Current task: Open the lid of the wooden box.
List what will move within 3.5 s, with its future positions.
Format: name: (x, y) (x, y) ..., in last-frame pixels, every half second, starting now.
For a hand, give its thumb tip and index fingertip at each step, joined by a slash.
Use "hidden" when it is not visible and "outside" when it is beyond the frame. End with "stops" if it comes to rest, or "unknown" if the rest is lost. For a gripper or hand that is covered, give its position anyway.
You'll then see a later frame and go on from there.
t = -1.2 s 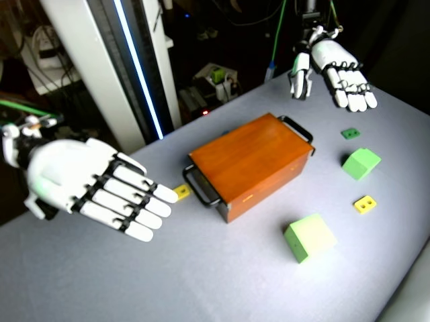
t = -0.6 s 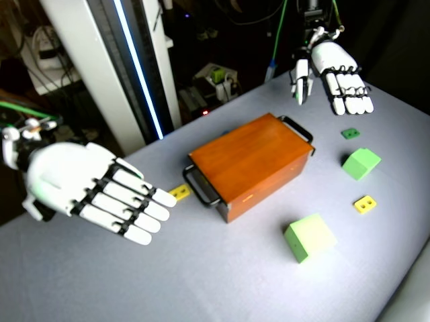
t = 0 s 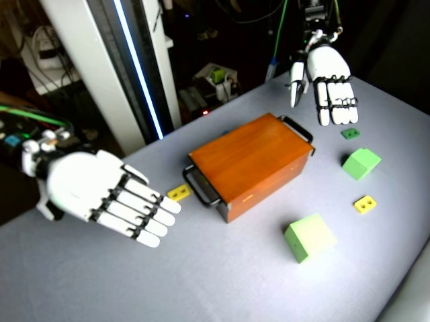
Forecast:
wooden box with black handles: (249, 166) (249, 166) (249, 166) (249, 166) (252, 168) (265, 179) (279, 189) (276, 196)
left white robot hand: (147, 182)/(179, 209) (146, 182)/(178, 209) (154, 179)/(185, 204) (162, 176)/(192, 199) (169, 173)/(199, 194) (172, 171)/(206, 192) (175, 169)/(212, 190) (171, 164)/(211, 178)
right white robot hand: (293, 106)/(325, 124) (288, 107)/(316, 129) (282, 109)/(309, 131) (277, 110)/(302, 132) (274, 110)/(298, 132) (281, 107)/(308, 125) (288, 103)/(318, 118) (298, 101)/(331, 104)

